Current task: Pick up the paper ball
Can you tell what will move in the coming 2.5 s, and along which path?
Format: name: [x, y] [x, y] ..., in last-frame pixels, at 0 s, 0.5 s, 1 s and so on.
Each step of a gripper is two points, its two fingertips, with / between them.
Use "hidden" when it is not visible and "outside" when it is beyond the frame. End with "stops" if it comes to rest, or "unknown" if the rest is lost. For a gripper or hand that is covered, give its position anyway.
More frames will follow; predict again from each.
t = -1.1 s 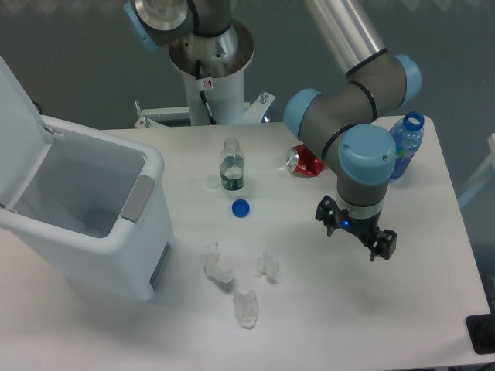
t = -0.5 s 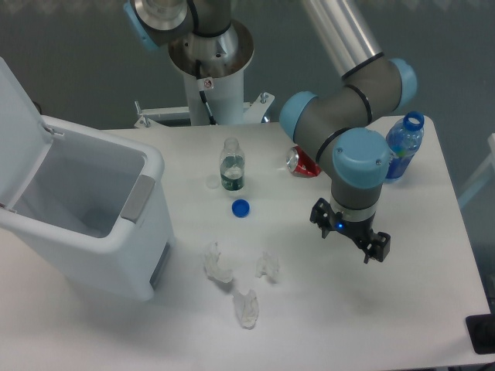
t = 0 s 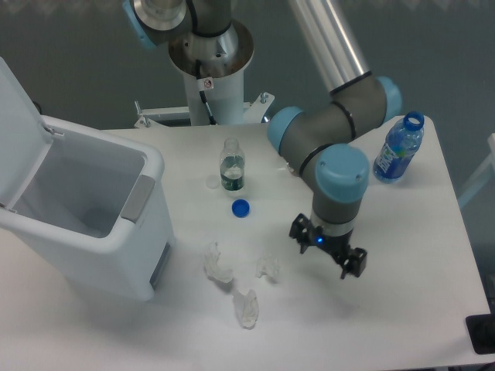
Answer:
small crumpled white paper ball: [268, 267] [268, 267] [268, 267] [266, 275] [285, 272] [299, 270]
gripper: [346, 273]/[308, 250] [298, 281]/[265, 256] [286, 282]/[255, 255] [269, 272]/[267, 270] [273, 273]/[273, 273] [311, 262]/[311, 262]

